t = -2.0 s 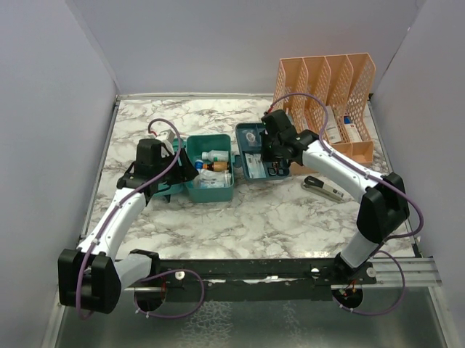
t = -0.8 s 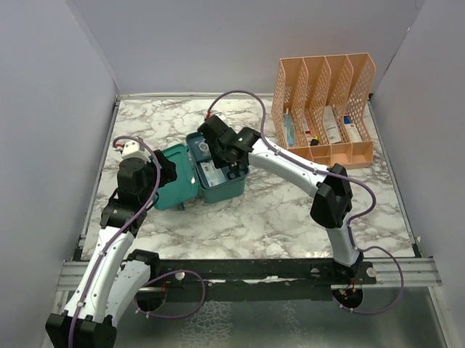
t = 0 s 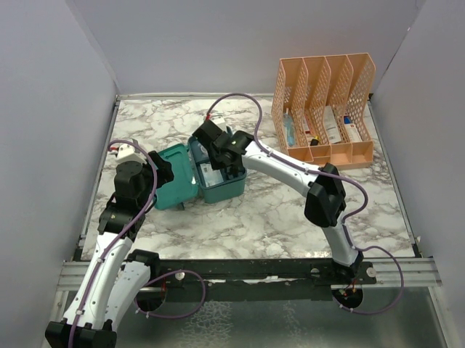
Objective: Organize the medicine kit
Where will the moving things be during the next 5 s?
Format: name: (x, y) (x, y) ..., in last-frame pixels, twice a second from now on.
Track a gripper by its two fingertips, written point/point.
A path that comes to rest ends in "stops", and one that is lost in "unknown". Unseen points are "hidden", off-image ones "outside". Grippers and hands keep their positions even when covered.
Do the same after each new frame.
teal medicine box with hinged lid: (203, 172) (203, 172) (203, 172) (202, 172) (201, 172) (202, 169) (203, 164) (201, 158) (202, 156) (194, 159) (189, 161)
blue insert tray with first-aid supplies: (217, 159) (217, 160) (216, 160) (216, 160) (216, 160) (218, 158) (220, 154) (220, 151) (222, 150) (214, 153) (207, 155)
robot's left gripper: (149, 170)/(168, 163) (149, 170)/(169, 163) (151, 172)/(172, 164) (147, 180)/(169, 170) (145, 192)/(156, 183) (156, 192)/(158, 190) (150, 179)/(150, 179) (147, 160)/(148, 160) (151, 154)/(151, 154) (140, 160)/(140, 160) (132, 162)/(132, 162)
robot's right gripper: (219, 163)/(220, 163) (217, 166)/(218, 166) (215, 166)/(219, 165) (220, 159)/(229, 157) (235, 171)/(245, 169) (247, 157)/(255, 156) (261, 149)/(269, 149) (253, 166)/(259, 166) (248, 171)/(253, 171) (247, 170)/(252, 169) (242, 168)/(248, 167)

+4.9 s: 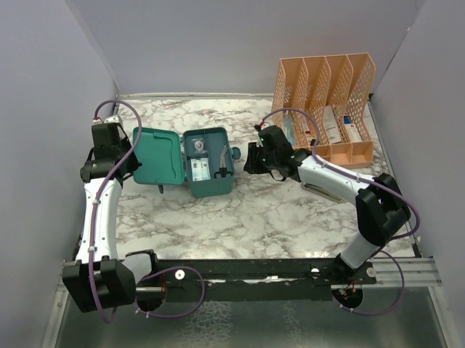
teal medicine box with hinged lid: (190, 161) (188, 161) (189, 159) (190, 157) (195, 156) (200, 156) (206, 158) (207, 159) (206, 159) (206, 159) (207, 169)
robot's left gripper: (133, 162)/(134, 162) (130, 161)/(130, 161) (134, 155)/(138, 154) (138, 149)/(146, 146) (148, 140)/(157, 138) (169, 134)/(176, 134) (199, 146)/(206, 145) (179, 149)/(195, 145) (174, 161)/(189, 154) (182, 156)/(192, 152) (186, 156)/(195, 154)
robot's right gripper: (244, 169)/(250, 168) (232, 168)/(237, 167) (231, 168)/(236, 167) (230, 168)/(236, 167) (230, 169)/(236, 168) (231, 170)/(236, 169) (234, 172)/(239, 172) (240, 159)/(248, 158) (221, 149)/(231, 148) (222, 152)/(227, 151) (223, 173)/(227, 173)

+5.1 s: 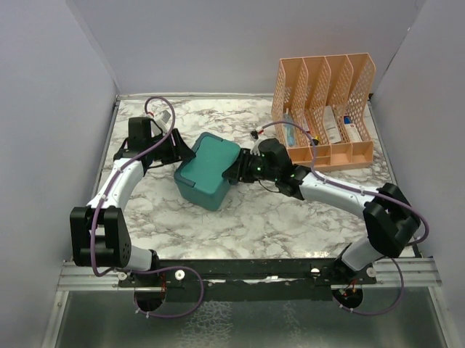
robot's left gripper: (187, 156)/(195, 154) (184, 163)/(196, 160) (183, 170)/(195, 168) (180, 174)/(193, 172) stops
robot's right gripper: (223, 175)/(228, 175) (239, 181)/(254, 188) (232, 177)/(245, 187) (226, 170)/(237, 181) (224, 168)/(234, 176) (223, 169)/(233, 175) (223, 169)/(232, 172) (224, 168)/(231, 171) (227, 167)/(235, 169) (239, 164)/(248, 166) (231, 169)/(237, 170)

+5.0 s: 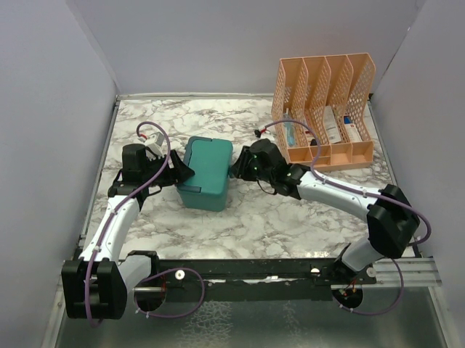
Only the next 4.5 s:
robot's left gripper: (179, 174)/(193, 172) (179, 174)/(194, 172) (179, 175)/(194, 172) (180, 175)/(194, 172) (180, 175)/(194, 172) (154, 170)/(178, 164) (125, 162)/(157, 161) (117, 159)/(151, 160) (118, 160)/(152, 161) (123, 161)/(155, 162)
robot's right gripper: (231, 169)/(237, 169) (231, 170)/(233, 170) (232, 172)/(233, 172) (230, 174)/(231, 174) (238, 168)/(244, 169) (267, 165)/(282, 167) (310, 158)/(331, 157) (351, 164)/(372, 166) (348, 168)/(372, 169) (332, 176)/(354, 168)

